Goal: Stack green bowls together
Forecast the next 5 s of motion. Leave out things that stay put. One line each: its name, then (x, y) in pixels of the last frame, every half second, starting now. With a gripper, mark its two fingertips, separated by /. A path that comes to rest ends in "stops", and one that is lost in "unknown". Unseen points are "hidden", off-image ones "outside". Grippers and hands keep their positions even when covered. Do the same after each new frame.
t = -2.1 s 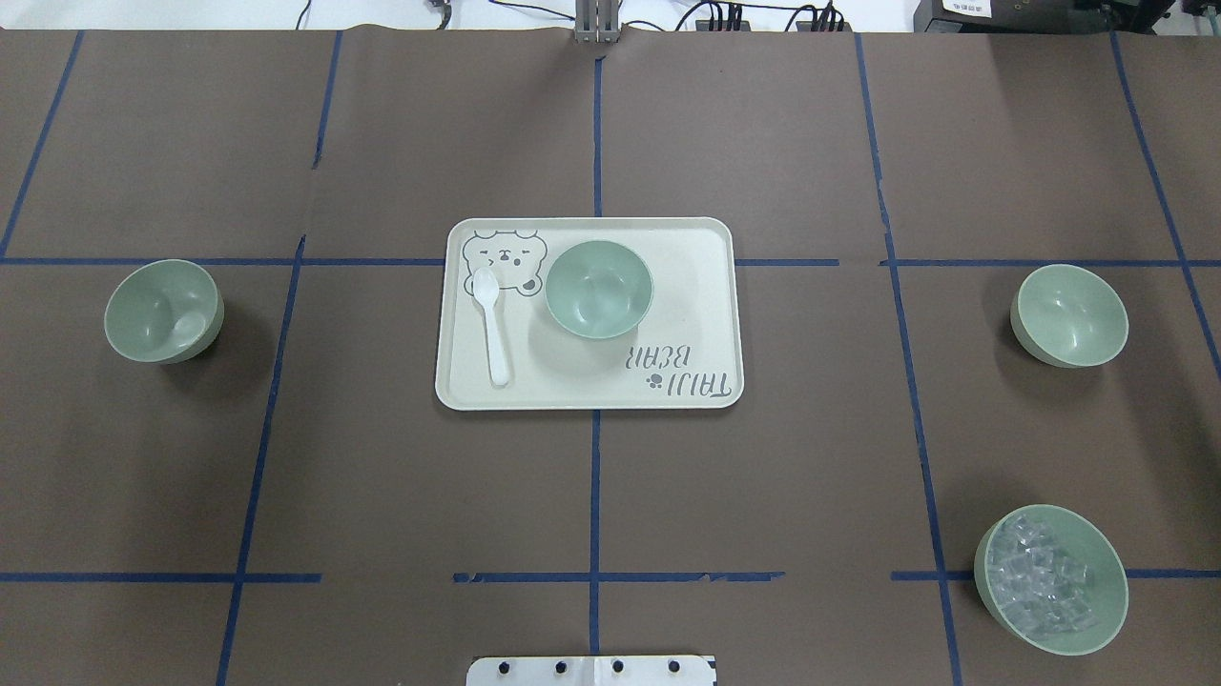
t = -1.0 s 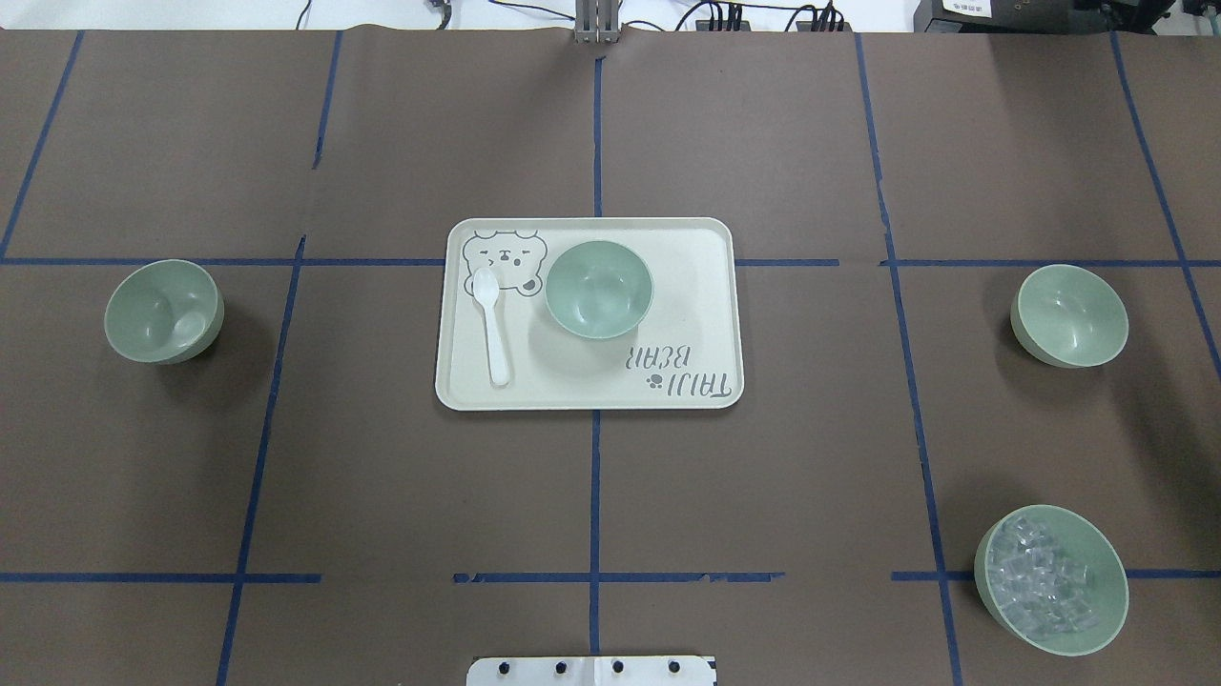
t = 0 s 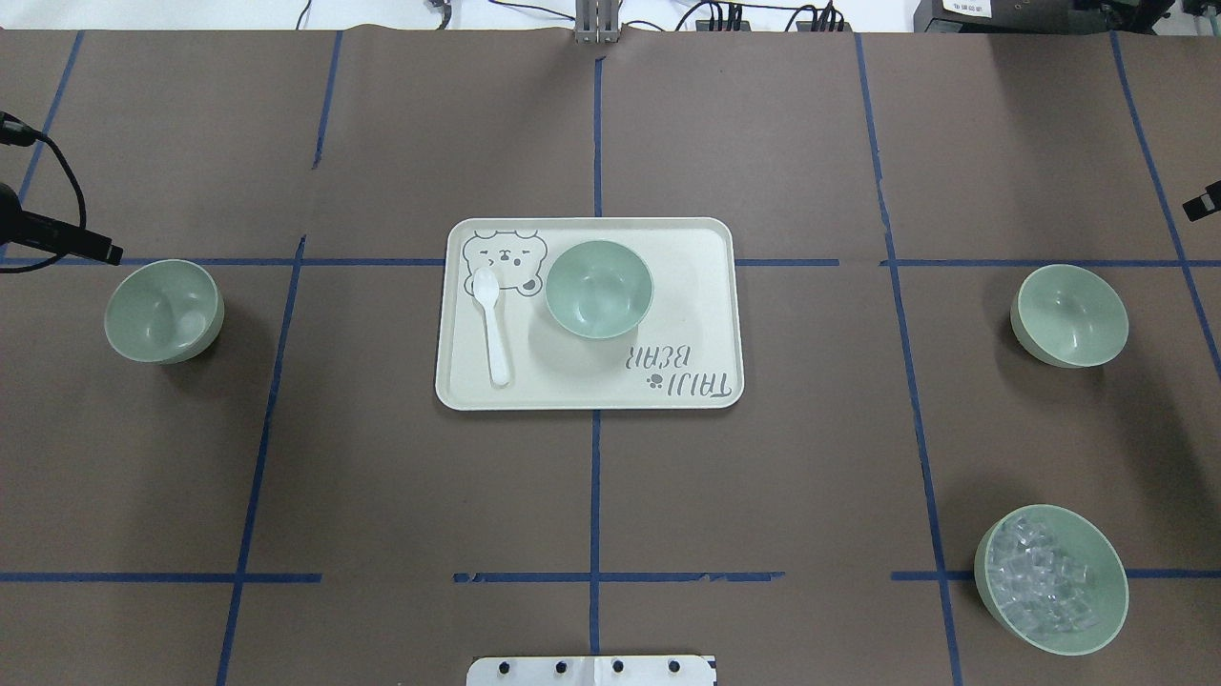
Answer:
pale green bowl: (164, 311) (168, 309) (189, 299) (267, 236) (439, 164) (583, 233) (603, 284) (588, 284) (574, 284) stops
robot's left gripper: (54, 239)/(116, 255) (107, 286)/(162, 296) (150, 293)/(154, 293) (216, 229)/(219, 229) (396, 169)/(400, 168) (548, 261)/(552, 260) (556, 295)/(560, 294) (532, 286)/(568, 277) (500, 255)/(569, 237) (342, 208)/(411, 210) (15, 127)/(84, 156)
robot's right gripper: (1190, 212)/outside (1190, 211)/outside (1189, 211)/outside (1188, 208)/outside (1187, 206)/outside (1186, 203)/outside (1185, 200)/outside (1185, 199)/outside (1184, 199)/outside (1155, 208)/(1216, 197) (1129, 222)/(1197, 213)

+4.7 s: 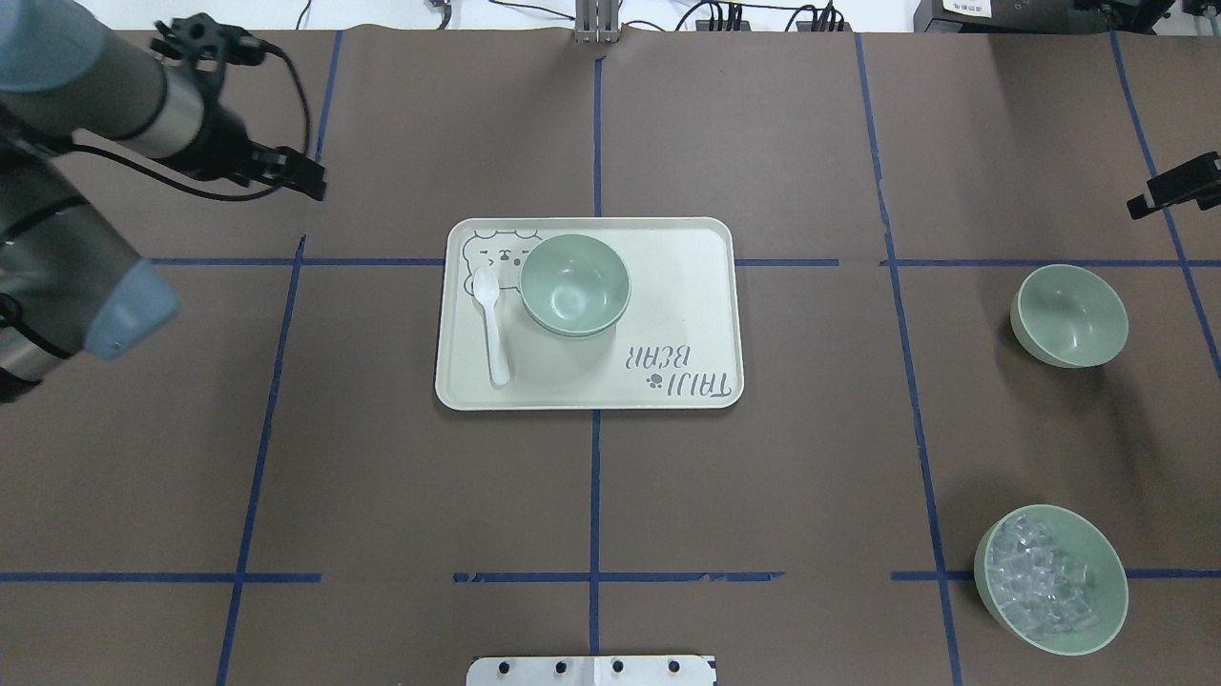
pale green bowl: (1068, 316) (1068, 316) (1067, 316) (1066, 316) (1045, 304) (948, 247) (762, 245) (590, 262) (578, 283) stops
robot's left gripper: (260, 181)/(328, 193) outside outside outside outside outside stops
robot's right gripper: (1137, 210)/(1200, 201) (1124, 236)/(1193, 226) (1094, 285)/(1159, 271) (1084, 306)/(1133, 294) (1091, 296)/(1094, 295) (999, 242)/(1002, 242) (809, 211)/(812, 212) (643, 266)/(646, 266) (631, 285)/(634, 285) (612, 279)/(645, 280) (677, 196)/(750, 197)

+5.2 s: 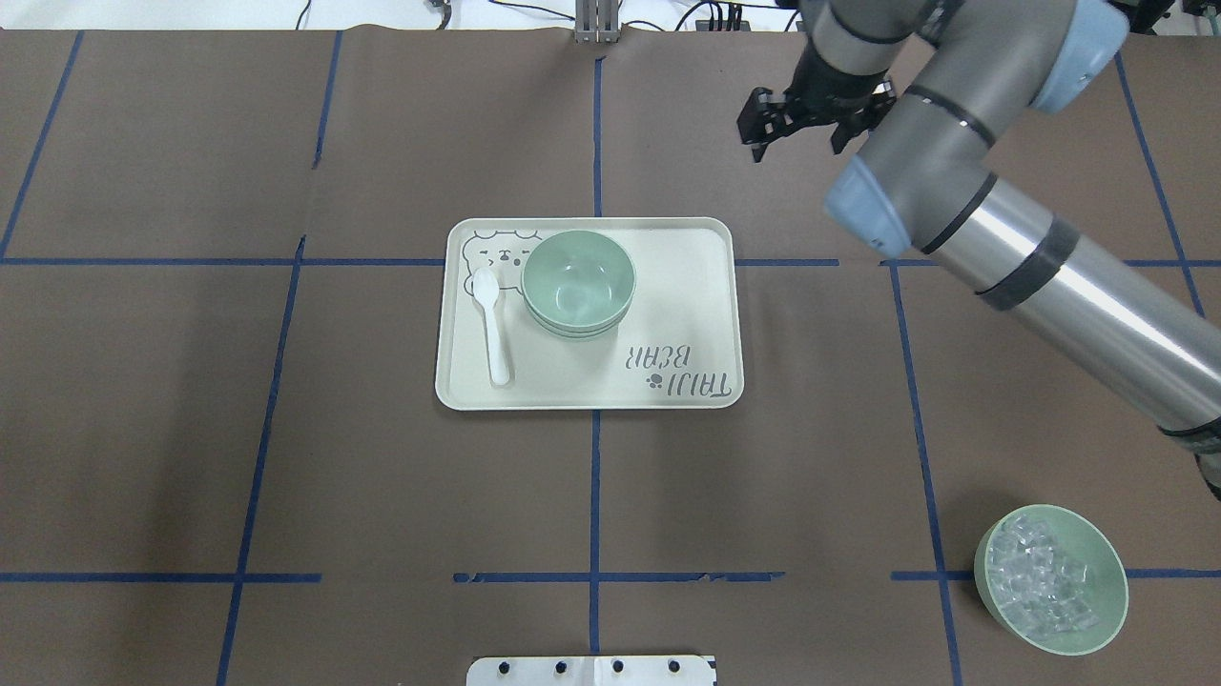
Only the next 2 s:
robot's right gripper: (764, 155)/(836, 147) (1058, 102)/(1125, 81) outside outside outside

